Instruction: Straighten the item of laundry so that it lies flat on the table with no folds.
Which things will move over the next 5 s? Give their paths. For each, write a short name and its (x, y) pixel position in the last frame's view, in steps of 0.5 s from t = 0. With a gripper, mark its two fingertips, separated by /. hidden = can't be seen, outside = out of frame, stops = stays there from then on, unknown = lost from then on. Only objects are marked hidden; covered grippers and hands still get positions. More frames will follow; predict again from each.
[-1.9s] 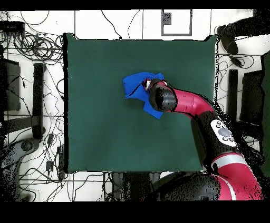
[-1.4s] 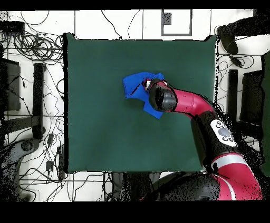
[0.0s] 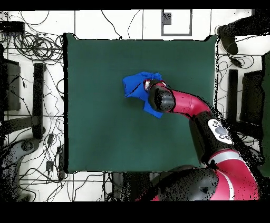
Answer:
blue cloth garment: (148, 91) (148, 91) (148, 90) (151, 85) (153, 80) (154, 79) stops
gripper: (151, 79)/(154, 79) (153, 79)/(153, 79) (153, 78)/(153, 78) (158, 71)/(158, 71) (162, 66)/(162, 66) (162, 67)/(162, 67) (158, 67)/(167, 67) (158, 66)/(167, 67) (158, 66)/(167, 67) (162, 66)/(171, 67) (170, 70)/(179, 71)

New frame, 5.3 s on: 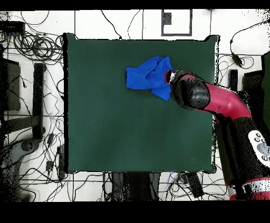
gripper: (172, 71)/(181, 72) (172, 67)/(181, 68) (167, 65)/(176, 67) (161, 70)/(169, 71) (158, 75)/(166, 76) (162, 75)/(170, 76) (168, 73)/(175, 74) (167, 72)/(175, 74) (161, 66)/(169, 67) (161, 61)/(169, 62) (167, 58)/(176, 59)

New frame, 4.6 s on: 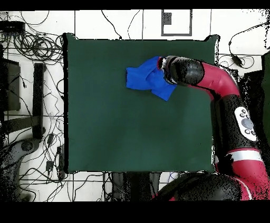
gripper: (162, 60)/(170, 62) (168, 58)/(176, 59) (168, 58)/(176, 60) (165, 62)/(173, 63) (162, 64)/(170, 65) (160, 63)/(168, 64) (162, 63)/(169, 65) (165, 64)/(171, 65) (166, 65)/(166, 65) (166, 64)/(166, 64) (168, 63)/(168, 63)

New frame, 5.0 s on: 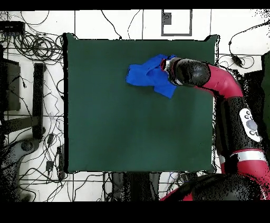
blue cloth garment: (156, 75) (158, 75) (161, 77) (159, 87) (154, 85) (152, 86) (143, 88) (121, 96) (111, 95) (119, 96) (135, 101)
gripper: (167, 64)/(167, 64) (170, 62)/(170, 62) (170, 64)/(170, 64) (170, 73)/(170, 73) (165, 78)/(165, 78) (163, 79)/(163, 79) (155, 81)/(155, 81) (133, 89)/(133, 89) (113, 91)/(113, 91) (119, 92)/(119, 92) (134, 95)/(134, 95)

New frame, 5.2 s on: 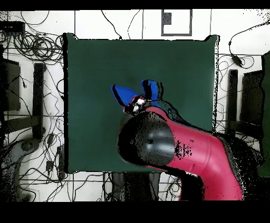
blue cloth garment: (144, 104) (151, 108) (147, 105) stops
gripper: (154, 103)/(154, 103) (161, 107)/(161, 107) (149, 102)/(159, 108) (149, 102)/(158, 107) (148, 103)/(157, 109) (148, 102)/(157, 106) (147, 98)/(156, 102) (147, 96)/(156, 100) (152, 93)/(160, 97) (153, 91)/(161, 94) (154, 80)/(163, 83)

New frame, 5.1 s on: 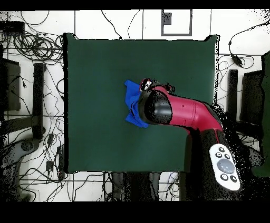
gripper: (154, 79)/(163, 83) (154, 73)/(163, 77) (156, 66)/(164, 70) (151, 65)/(159, 69) (149, 70)/(157, 73) (148, 70)/(156, 73) (167, 69)/(176, 73) (175, 69)/(184, 73) (170, 68)/(179, 72) (167, 70)/(176, 73) (161, 75)/(170, 77)

